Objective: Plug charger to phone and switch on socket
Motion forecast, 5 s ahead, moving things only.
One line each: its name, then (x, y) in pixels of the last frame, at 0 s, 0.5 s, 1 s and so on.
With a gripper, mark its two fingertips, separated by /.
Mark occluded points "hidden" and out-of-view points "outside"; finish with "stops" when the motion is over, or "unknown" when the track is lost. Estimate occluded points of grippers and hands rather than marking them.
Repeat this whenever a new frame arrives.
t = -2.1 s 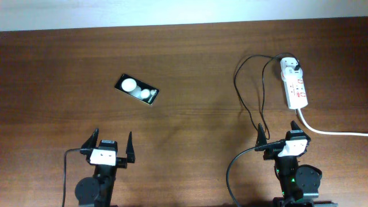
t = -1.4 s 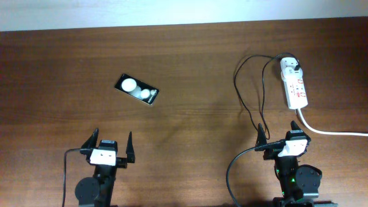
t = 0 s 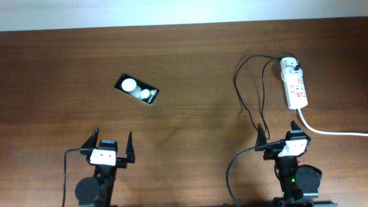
robot's left gripper: (99, 130)/(130, 133) (98, 127)/(130, 131) (86, 123)/(126, 129) (83, 69)/(121, 78) (105, 89)/(135, 91) (109, 84)/(136, 70) (126, 84)/(143, 65) (130, 98)/(145, 80) (131, 99)/(143, 85) (129, 99)/(151, 90) (131, 104)/(147, 97)

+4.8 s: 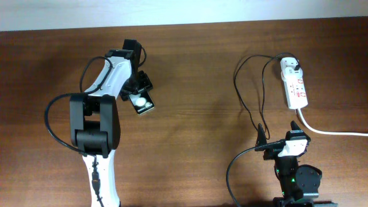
black smartphone: (137, 94) (128, 93) (136, 119) (157, 121) (167, 119) (158, 119) (156, 119) (156, 119) (156, 120) (156, 122) (156, 124)
robot's left gripper: (131, 99)/(147, 92) (120, 94)/(139, 84) (112, 120)/(134, 108) (161, 128)/(172, 112) (166, 127)/(175, 108) (150, 126)/(162, 109) (149, 126)/(161, 110) (149, 127)/(161, 110) (149, 127)/(161, 110) (151, 127)/(163, 111) (149, 133)/(167, 111)
robot's right gripper: (261, 125)/(291, 122) (261, 125)/(291, 122) (261, 125)/(291, 122) (261, 125)/(291, 122) (255, 126)/(280, 123) (226, 163)/(230, 151) (215, 131)/(225, 127) (161, 130)/(175, 127) (154, 124)/(163, 123) (156, 123)/(162, 123) (157, 126)/(158, 126)

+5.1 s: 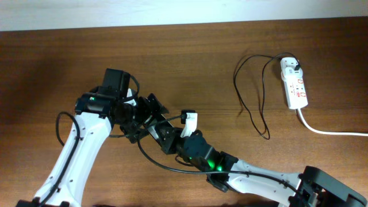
black smartphone: (156, 125) (163, 125) (164, 130) (164, 130) (157, 134) (148, 138) (154, 145) (154, 142) (154, 140) (154, 140) (156, 137)
black charger cable: (259, 89) (259, 89) (259, 89) (259, 89) (259, 89) (259, 89) (259, 89) (259, 89) (257, 94) (253, 101) (251, 109)
robot's left gripper: (148, 133)/(167, 111) (116, 173)/(131, 147) (135, 160)/(136, 132) (160, 137)/(162, 120) (167, 126)/(167, 124) (143, 114)/(143, 114) (155, 145)/(156, 144) (153, 138)/(154, 138) stops
robot's right gripper: (156, 127)/(158, 127) (172, 122)/(172, 123) (171, 131)/(171, 132) (171, 132)/(171, 132) (172, 127)/(172, 127) (174, 122)/(182, 138) (193, 129)/(212, 136) (233, 51)/(256, 61) (223, 83)/(224, 84) (206, 88)/(229, 91) (222, 87)/(222, 87)

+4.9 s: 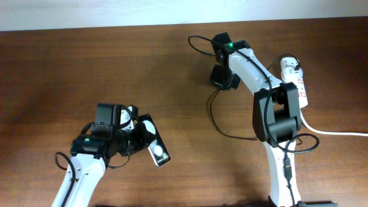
black smartphone: (154, 140) (165, 122) (176, 103) (180, 97) (179, 99) (178, 99) (178, 99) (180, 100) (181, 102) (185, 100) (197, 90)
black charger cable: (251, 107) (252, 117) (253, 127) (252, 131) (251, 132) (250, 132) (250, 132) (250, 132) (251, 133) (252, 133) (254, 132)
robot's left gripper: (153, 138)/(154, 138) (166, 125)/(166, 125) (181, 95)/(181, 95) (182, 98)/(182, 98) (181, 97)/(181, 97) (181, 98)/(181, 98) (182, 101)/(182, 101) (181, 98)/(181, 98) (178, 98)/(178, 97) (192, 101)/(192, 101) (201, 82)/(201, 82)
robot's right gripper: (221, 87)/(223, 88) (228, 85)/(228, 85) (241, 154)/(241, 154) (203, 155)/(203, 155) (202, 152)/(202, 152) (199, 149)/(199, 149) (193, 147)/(199, 144) (193, 147)/(195, 145) (188, 143)/(189, 143) (213, 166)/(232, 150) (245, 182)/(271, 160)

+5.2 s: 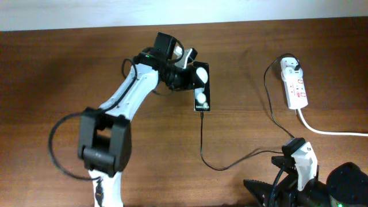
black smartphone: (201, 86) (199, 96) (197, 100) (197, 100) stops
robot's left gripper: (203, 84)/(203, 84) (200, 97)/(201, 97) (196, 102)/(201, 99) (197, 95)/(203, 93) (194, 98)/(204, 95) (163, 102)/(184, 94) (85, 113)/(112, 99) outside/(96, 197) outside stops
robot's right gripper: (245, 182)/(271, 160) (245, 182)/(271, 160) (245, 182)/(271, 160) (245, 182)/(271, 160) (245, 182)/(271, 160) (245, 182)/(271, 160) (245, 182)/(271, 160) (246, 181)/(272, 160) (247, 145)/(259, 139) (290, 104)/(290, 104) (307, 88)/(307, 88)

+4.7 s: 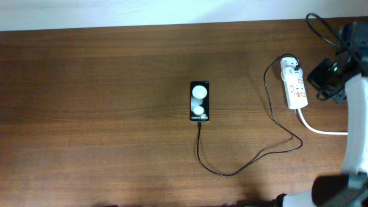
robot's left gripper: outside outside outside outside outside outside (84, 132)/(114, 127) (91, 134)/(119, 129) stops
robot's right gripper: (321, 87)/(321, 87) (307, 79)/(307, 79) (303, 80)/(303, 80) (298, 81)/(298, 81) (309, 87)/(309, 87) (284, 82)/(284, 82) (309, 118)/(309, 119) (305, 130)/(326, 136) (295, 128)/(336, 138) (296, 128)/(336, 139) (312, 161)/(354, 170)

